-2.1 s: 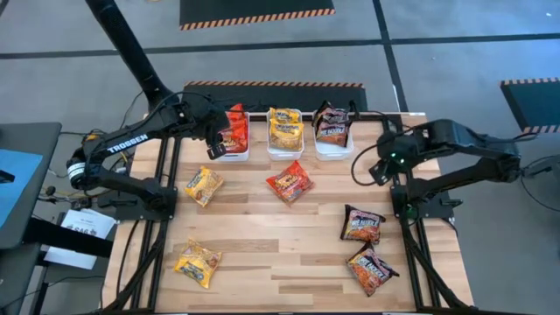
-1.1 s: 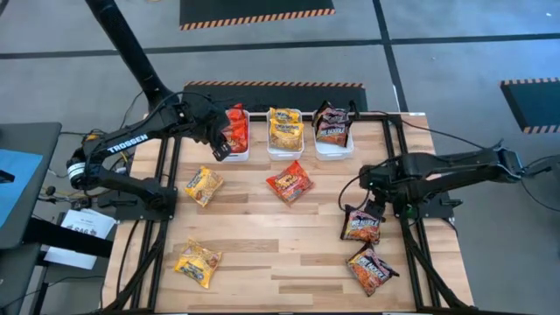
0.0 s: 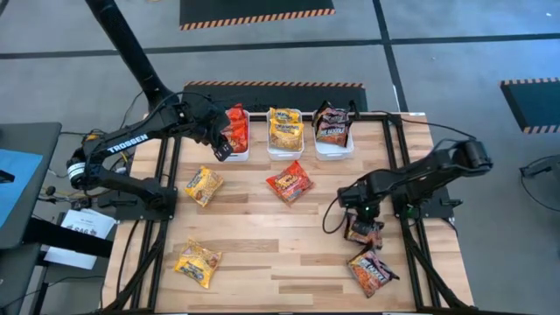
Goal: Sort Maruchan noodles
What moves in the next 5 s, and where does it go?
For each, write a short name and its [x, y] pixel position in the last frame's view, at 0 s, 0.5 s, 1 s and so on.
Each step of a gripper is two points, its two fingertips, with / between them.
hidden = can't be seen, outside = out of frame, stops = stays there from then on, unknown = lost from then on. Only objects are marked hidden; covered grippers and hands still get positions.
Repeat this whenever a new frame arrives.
black noodle packet: [363, 230] [363, 225] [356, 207] [347, 171] [337, 135] [336, 130] [336, 134] [333, 133] [333, 135] [334, 137] [335, 139]
robot's left gripper: [223, 136]/[227, 142] [223, 136]/[227, 141] [223, 136]/[227, 141] [223, 136]/[227, 141] [223, 136]/[227, 142] [223, 136]/[227, 142] [223, 136]/[227, 142] [223, 136]/[227, 142] [223, 136]/[227, 142] [219, 140]/[223, 145] [213, 158]/[217, 163]
robot's right gripper: [366, 224]/[367, 221] [365, 216]/[365, 216] [358, 201]/[358, 201] [353, 176]/[353, 176] [348, 131]/[348, 131] [343, 118]/[344, 117] [335, 127]/[335, 126] [328, 125]/[328, 124] [330, 129]/[331, 128] [329, 133]/[333, 128] [329, 130]/[336, 122]

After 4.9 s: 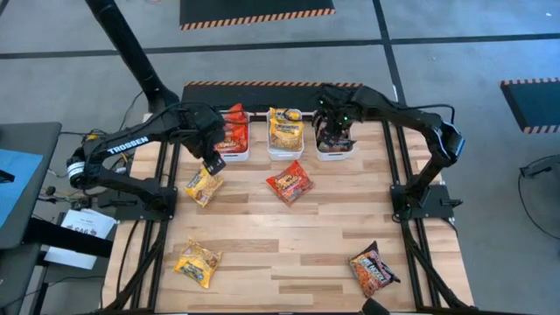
yellow noodle packet: [204, 186] [204, 186] [204, 186] [204, 186] [204, 186] [204, 186] [206, 187] [221, 193] [232, 198] [235, 200] [238, 202]
robot's left gripper: [214, 156]/[218, 161] [201, 181]/[207, 187] [193, 214]/[197, 221] [206, 192]/[212, 200] [203, 186]/[210, 192] [205, 188]/[212, 193] [211, 190]/[214, 193] [225, 202]/[225, 202] [238, 201]/[238, 201] [235, 203]/[235, 203] [234, 214]/[234, 216]
robot's right gripper: [331, 132]/[337, 124] [329, 131]/[336, 122] [334, 134]/[340, 125] [330, 139]/[335, 130] [329, 141]/[334, 132] [329, 141]/[334, 132] [329, 141]/[334, 132] [328, 141]/[334, 132] [318, 164]/[322, 156] [312, 170]/[316, 161] [312, 170]/[317, 162]

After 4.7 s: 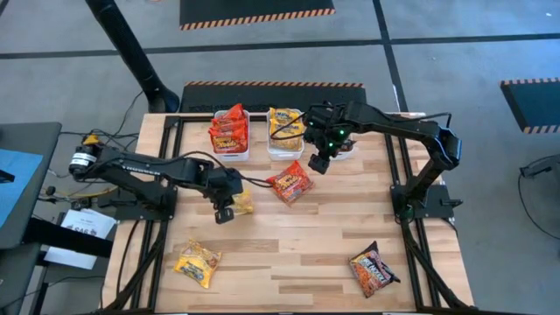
yellow noodle packet: [236, 201] [239, 202] [240, 204] [246, 206] [250, 208] [247, 211] [251, 205] stops
robot's left gripper: [234, 203]/[234, 203] [233, 217]/[233, 222] [232, 200]/[234, 208] [239, 204]/[240, 211] [244, 208]/[244, 209] [247, 208]/[247, 208] [248, 201]/[248, 201] [228, 202]/[228, 202] [230, 216]/[230, 216] [238, 220]/[238, 220] [242, 217]/[242, 217]
robot's right gripper: [311, 170]/[316, 161] [311, 170]/[317, 162] [308, 170]/[314, 162] [307, 169]/[313, 161] [305, 167]/[311, 159] [304, 165]/[311, 158] [298, 171]/[303, 165] [275, 186]/[278, 179] [255, 191]/[257, 183] stops

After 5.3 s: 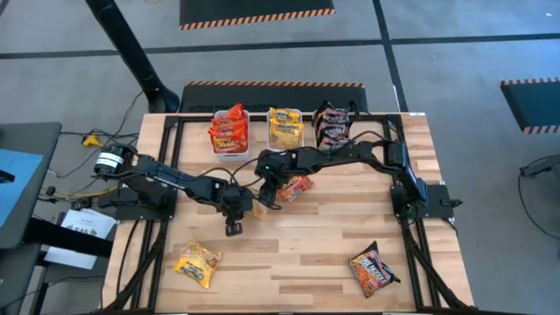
yellow noodle packet: [252, 205] [259, 202] [261, 202] [263, 202] [264, 203] [267, 203] [273, 202] [275, 203] [275, 206] [275, 197] [280, 168]
robot's left gripper: [245, 214]/[245, 214] [252, 211]/[252, 211] [253, 212]/[253, 212] [256, 212]/[256, 212] [256, 212]/[256, 212] [255, 212]/[255, 212] [253, 212]/[253, 212] [254, 211]/[254, 211] [261, 205]/[261, 205] [261, 206]/[261, 206] [257, 193]/[257, 193]
robot's right gripper: [257, 197]/[261, 188] [258, 199]/[263, 190] [262, 198]/[267, 191] [264, 200]/[267, 197] [266, 201]/[266, 201] [266, 206]/[270, 203] [272, 203]/[279, 195] [273, 200]/[280, 192] [272, 205]/[278, 200] [272, 204]/[272, 204] [280, 184]/[280, 184]

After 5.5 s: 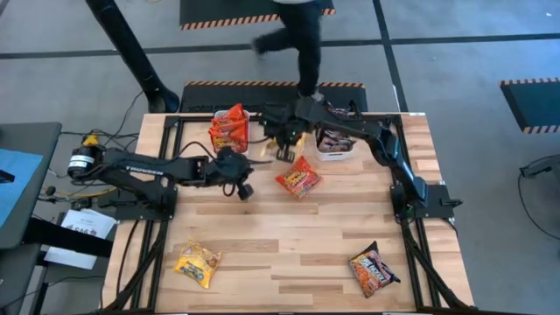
robot's left gripper: [254, 170]/[254, 170] [249, 156]/[249, 156] [249, 154]/[249, 154] [249, 156]/[249, 156] [251, 159]/[251, 159] [241, 153]/[241, 153] [231, 156]/[231, 156] stops
robot's right gripper: [285, 142]/[285, 141] [286, 121]/[286, 121] [288, 130]/[288, 129] [289, 132]/[289, 127] [292, 135]/[294, 124] [295, 153]/[300, 143] [298, 176]/[301, 165] [324, 190]/[329, 180] [323, 192]/[330, 186] [310, 182]/[315, 174] [312, 174]/[315, 163]

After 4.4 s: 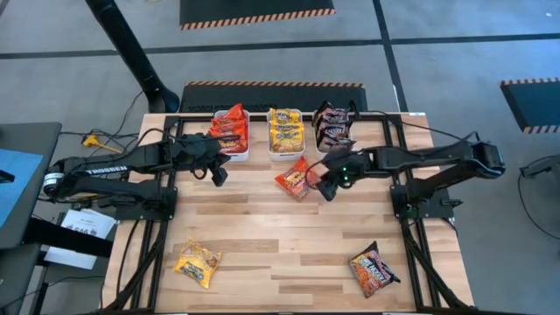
red noodle packet: [298, 179] [298, 179] [298, 179] [296, 179] [292, 180] [289, 182] [288, 183] [281, 185] [271, 184] [261, 183] [254, 182]
robot's left gripper: [231, 157]/[231, 157] [231, 157]/[231, 157] [230, 156]/[230, 156] [230, 155]/[230, 155] [230, 156]/[230, 156] [230, 157]/[230, 157] [230, 160]/[234, 163] [229, 158]/[235, 161] [232, 167]/[237, 170] [235, 176]/[239, 179] [237, 177]/[241, 179]
robot's right gripper: [314, 186]/[320, 179] [311, 175]/[315, 165] [310, 173]/[311, 161] [302, 178]/[304, 166] [297, 184]/[299, 173] [297, 182]/[297, 182] [292, 182]/[292, 182] [285, 183]/[285, 183] [268, 181]/[268, 181] [261, 178]/[261, 178] [260, 180]/[260, 180]

